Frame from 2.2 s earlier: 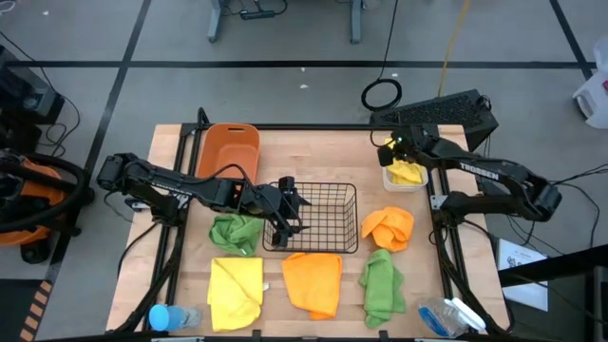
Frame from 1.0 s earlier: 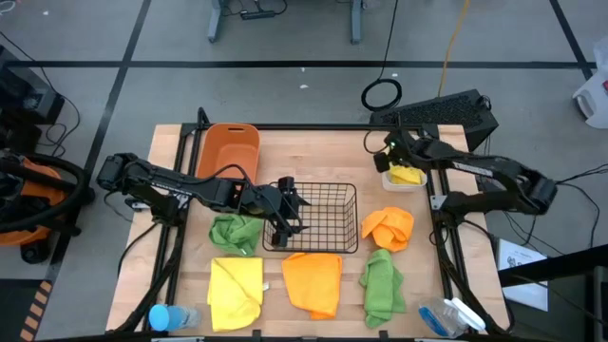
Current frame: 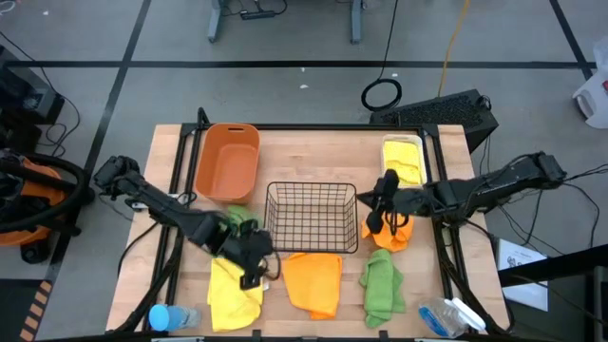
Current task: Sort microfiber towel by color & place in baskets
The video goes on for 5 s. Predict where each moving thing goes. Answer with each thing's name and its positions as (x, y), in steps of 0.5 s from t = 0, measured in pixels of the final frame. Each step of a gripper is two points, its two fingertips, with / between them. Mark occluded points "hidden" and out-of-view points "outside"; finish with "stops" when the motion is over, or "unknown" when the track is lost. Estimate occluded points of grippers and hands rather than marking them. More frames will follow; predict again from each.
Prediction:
yellow towel with tag: (235, 293) (235, 293) (235, 293) (235, 293) (235, 293) (235, 290) (237, 291) (243, 297) (251, 304) (259, 308) (272, 301)
robot's left gripper: (267, 250)/(268, 270) (251, 277)/(252, 298) (239, 289)/(242, 310) (218, 265)/(225, 284) (205, 256)/(216, 273) (206, 254)/(219, 269) (216, 260)/(224, 270) (225, 265)/(226, 266) (242, 282)/(242, 283) (248, 295)/(248, 296) (262, 287)/(262, 288)
robot's right gripper: (355, 197)/(355, 197) (340, 225)/(340, 225) (333, 237)/(333, 237) (333, 237)/(333, 237) (335, 242)/(335, 242) (335, 242)/(335, 242) (335, 242)/(335, 242) (335, 243)/(335, 243) (335, 243)/(335, 243) (335, 242)/(335, 242) (327, 257)/(327, 257)

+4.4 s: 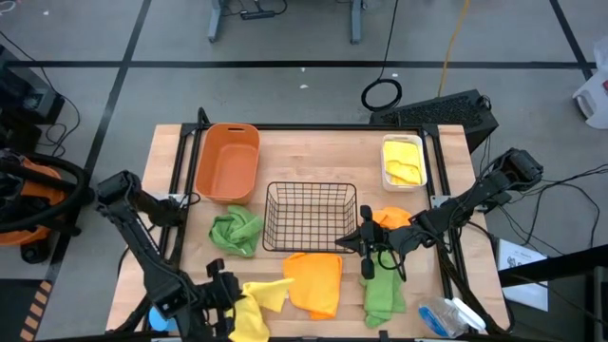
yellow towel with tag: (257, 309) (270, 303) (283, 296) (295, 288) (301, 293) (303, 300) (298, 304) (296, 307) (294, 299) (293, 284) (294, 275)
robot's left gripper: (246, 295)/(246, 295) (259, 290)/(259, 291) (275, 283)/(275, 284) (292, 276)/(291, 278) (300, 285)/(300, 287) (301, 295)/(301, 296) (304, 290)/(303, 291) (305, 287)/(305, 288) (307, 280)/(305, 288) (275, 266)/(277, 286) (275, 264)/(280, 286)
robot's right gripper: (335, 243)/(335, 243) (328, 256)/(328, 256) (315, 274)/(314, 269) (307, 309)/(304, 299) (319, 316)/(316, 306) (320, 292)/(318, 281) (315, 315)/(303, 287) (307, 308)/(301, 293) (303, 293)/(302, 293) (301, 274)/(301, 274) (302, 273)/(302, 272)

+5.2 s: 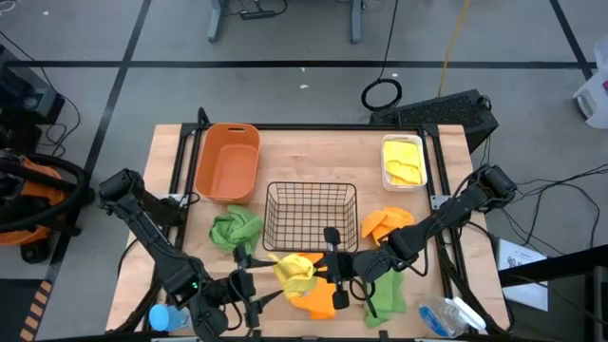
yellow towel with tag: (295, 275) (297, 273) (298, 278) (290, 279) (296, 272) (300, 269) (307, 269) (311, 264) stops
robot's left gripper: (279, 263)/(284, 290) (295, 257)/(297, 284) (294, 274)/(295, 276) (290, 284)/(290, 284) (297, 273)/(297, 274) (299, 269)/(298, 274) (287, 263)/(287, 285) (290, 270)/(290, 289) (296, 282)/(296, 285) (310, 271)/(310, 272) (312, 268)/(312, 269)
robot's right gripper: (303, 272)/(303, 271) (304, 268)/(304, 267) (305, 271)/(304, 268) (313, 291)/(310, 271) (303, 291)/(300, 271) (301, 275)/(301, 274) (316, 273)/(316, 272) (323, 264)/(323, 263) (324, 253)/(324, 252) (318, 262)/(318, 261) (316, 278)/(317, 266)

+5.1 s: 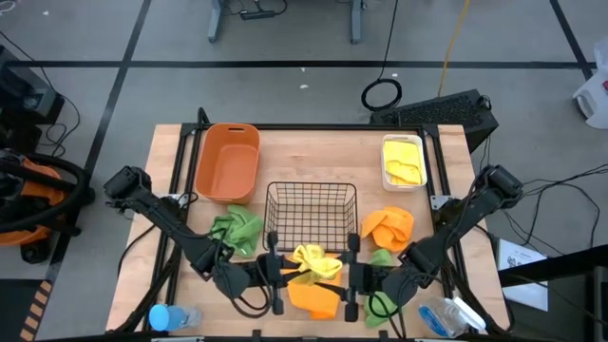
yellow towel with tag: (315, 263) (313, 257) (317, 252) (341, 214) (377, 173) (394, 169) (404, 166) stops
robot's left gripper: (312, 267)/(313, 268) (316, 266)/(316, 266) (313, 266)/(314, 273) (290, 251)/(293, 265) (292, 238)/(296, 252) (294, 234)/(297, 247) (295, 235)/(297, 248) (296, 240)/(298, 253) stops
robot's right gripper: (314, 281)/(316, 264) (307, 271)/(310, 250) (309, 259)/(310, 257) (331, 215)/(332, 214) (385, 152)/(386, 152) (398, 145)/(399, 145) (402, 150)/(403, 150) (396, 160)/(399, 159) (395, 159)/(407, 154) (396, 159)/(409, 154) (399, 161)/(399, 161)

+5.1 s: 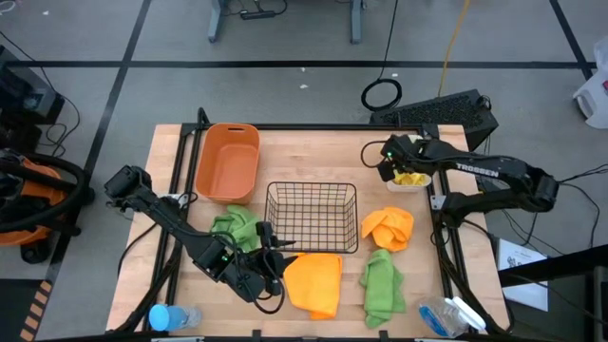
robot's right gripper: (399, 161)/(400, 161) (396, 168)/(396, 168) (399, 167)/(399, 167) (399, 161)/(403, 160) (388, 153)/(390, 152) (395, 157)/(395, 157) (397, 160)/(397, 160) (397, 153)/(397, 153) stops

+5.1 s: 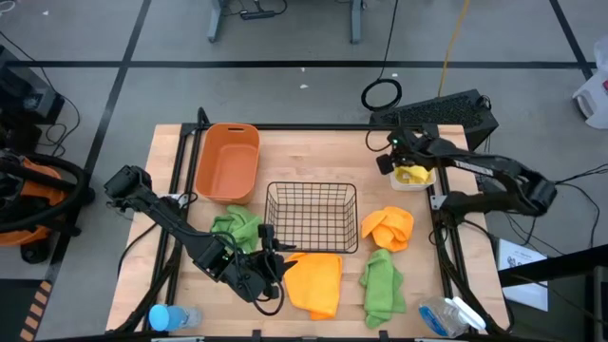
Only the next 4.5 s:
robot's left gripper: (296, 246)/(297, 261) (296, 246)/(297, 261) (296, 247)/(297, 261) (296, 247)/(297, 261) (296, 247)/(297, 261) (296, 247)/(297, 261) (295, 257)/(296, 271) (303, 284)/(302, 299) (314, 296)/(312, 311) (314, 295)/(312, 310)
robot's right gripper: (395, 155)/(395, 155) (397, 149)/(397, 149) (401, 165)/(401, 165) (402, 170)/(402, 170) (403, 153)/(403, 153) (370, 167)/(370, 167) (347, 229)/(347, 229) (344, 258)/(344, 258) (354, 277)/(354, 277) (368, 293)/(367, 288)

